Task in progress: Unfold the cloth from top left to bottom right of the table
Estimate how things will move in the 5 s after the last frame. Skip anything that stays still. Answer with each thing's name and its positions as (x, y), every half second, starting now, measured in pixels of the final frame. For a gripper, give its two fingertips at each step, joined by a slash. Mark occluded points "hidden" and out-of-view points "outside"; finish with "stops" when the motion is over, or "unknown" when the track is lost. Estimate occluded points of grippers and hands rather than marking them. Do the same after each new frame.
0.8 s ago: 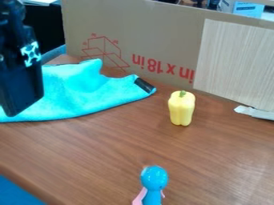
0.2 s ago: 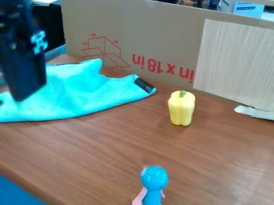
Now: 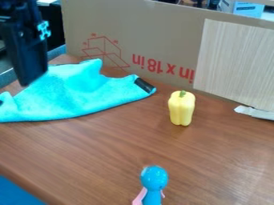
black robot gripper: (34, 78)/(0, 63) (39, 70)/(2, 57) (43, 57)/(13, 45) (48, 43)/(26, 32) (52, 42)/(33, 32) (57, 45)/(42, 35) (59, 44)/(47, 33) (63, 51)/(50, 40) (66, 59)/(54, 48) (70, 68)/(58, 56) (71, 73)/(59, 62)

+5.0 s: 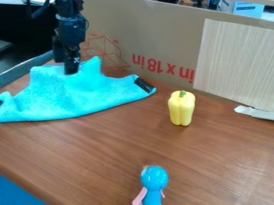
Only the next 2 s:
turquoise cloth: (70, 92) (71, 91) (71, 85) (71, 79) (72, 77)
black robot gripper: (71, 73)/(59, 62) (69, 74)/(62, 66) (68, 61)/(63, 55) (69, 49)/(64, 43) (72, 48)/(68, 42)

